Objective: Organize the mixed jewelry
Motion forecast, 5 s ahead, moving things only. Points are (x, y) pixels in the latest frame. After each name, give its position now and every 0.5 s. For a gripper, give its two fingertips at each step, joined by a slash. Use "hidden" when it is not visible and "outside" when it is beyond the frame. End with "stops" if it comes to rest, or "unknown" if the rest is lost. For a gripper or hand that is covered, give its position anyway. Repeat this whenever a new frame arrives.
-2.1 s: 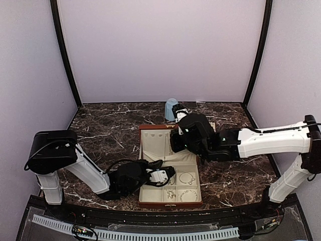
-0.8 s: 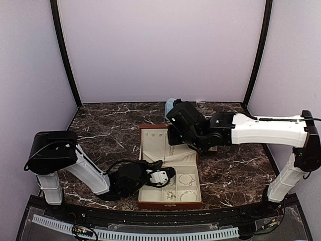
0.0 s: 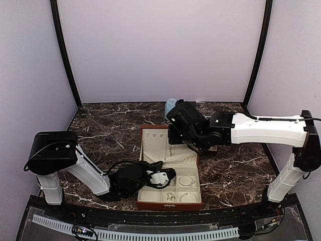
brown jewelry box with cream lining: (170, 168) (170, 169) (170, 170) (171, 171) (171, 171) (171, 171) (171, 171) (170, 169) (165, 155) (161, 145) (159, 144)
thin chain necklace: (170, 146) (169, 148) (169, 149) (169, 150) (169, 150) (169, 150) (169, 150) (168, 148) (160, 136) (155, 128) (154, 126)
robot's left gripper: (163, 163)/(163, 163) (163, 164)/(163, 164) (165, 164)/(166, 166) (166, 152)/(171, 163) (141, 142)/(151, 154) (112, 151)/(124, 154) (107, 162)/(120, 162) (103, 164)/(116, 163) (102, 164)/(115, 163) (97, 172)/(110, 170) (95, 187)/(108, 181)
robot's right gripper: (174, 130)/(176, 130) (174, 131)/(176, 131) (176, 135)/(181, 135) (175, 141)/(181, 140) (177, 144)/(184, 142) (199, 165)/(207, 166) (196, 174)/(202, 174) (197, 173)/(199, 174) (193, 157)/(195, 157) (181, 141)/(186, 141) (178, 130)/(189, 131)

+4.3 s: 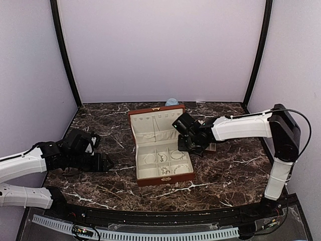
robot's left gripper: (100, 166)/(113, 165) (95, 186)/(107, 181) (95, 187)/(108, 182) (98, 183)/(111, 178) (113, 171)/(125, 167) (116, 158)/(124, 157) (108, 166)/(114, 166) (113, 169)/(117, 169) (113, 169)/(116, 169) (116, 167)/(117, 168) (116, 157)/(116, 157)
robot's right gripper: (186, 145)/(187, 145) (178, 134)/(189, 135) (178, 127)/(190, 128) (177, 125)/(189, 126) (168, 125)/(179, 125) (167, 127)/(178, 126) (173, 126)/(185, 125) (176, 126)/(189, 125) (177, 126)/(190, 126) (179, 125)/(191, 125) (174, 125)/(186, 125)

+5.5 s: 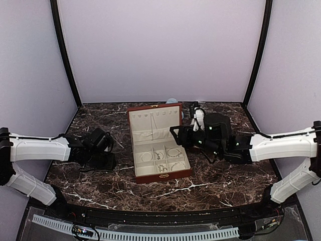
robot's left gripper: (109, 164)/(116, 164) (109, 171)/(115, 171) (109, 169)/(115, 168) (114, 167)/(118, 167) (113, 167)/(116, 167) (112, 168)/(116, 168) (109, 170)/(116, 171) (112, 169)/(115, 169) (113, 168)/(114, 168) (111, 166)/(112, 166) (109, 162)/(110, 162)
robot's right gripper: (171, 129)/(182, 128) (179, 128)/(191, 127) (180, 129)/(191, 128) (182, 130)/(193, 130) (181, 130)/(193, 130) (181, 132)/(192, 132) (181, 133)/(192, 132) (181, 134)/(192, 134) (182, 133)/(193, 133) (182, 133)/(193, 132) (172, 136)/(183, 134)

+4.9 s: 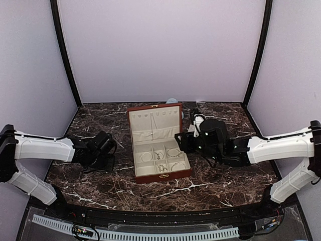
brown jewelry box with cream lining: (159, 144) (159, 144) (159, 144) (159, 144) (159, 144) (159, 144) (159, 144) (159, 143) (163, 141) stops
robot's left gripper: (109, 163)/(110, 163) (112, 159)/(112, 159) (114, 158)/(115, 158) (112, 168)/(116, 168) (113, 183)/(119, 182) (121, 193)/(128, 193) (123, 198)/(131, 198) (130, 202)/(137, 202) (153, 199)/(160, 200) (157, 192)/(164, 194) (135, 169)/(143, 172)
robot's right gripper: (175, 136)/(186, 134) (152, 146)/(161, 142) (134, 156)/(140, 151) (145, 145)/(152, 141) (163, 139)/(173, 135) (167, 144)/(177, 141) (169, 145)/(178, 143) (170, 144)/(180, 142) (173, 141)/(183, 139) (179, 143)/(188, 141) (161, 179)/(165, 174)

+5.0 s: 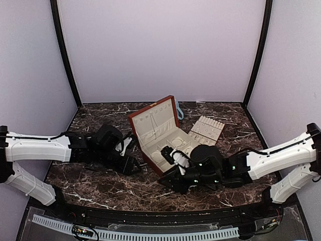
robot's left gripper: (133, 168)/(141, 171) (114, 138)/(123, 141) (112, 134)/(122, 138) (112, 136)/(122, 141) (113, 137)/(122, 142) (135, 156)/(139, 165) (150, 174)/(153, 184) (156, 177)/(158, 183) (150, 183)/(151, 185) (150, 175)/(151, 177) (155, 175)/(158, 183)
robot's right gripper: (159, 182)/(163, 176) (149, 202)/(151, 196) (151, 203)/(152, 198) (153, 204)/(154, 199) (152, 201)/(152, 200) (153, 187)/(153, 186) (158, 179)/(158, 178) (160, 178)/(160, 178) (162, 175)/(162, 174) stops

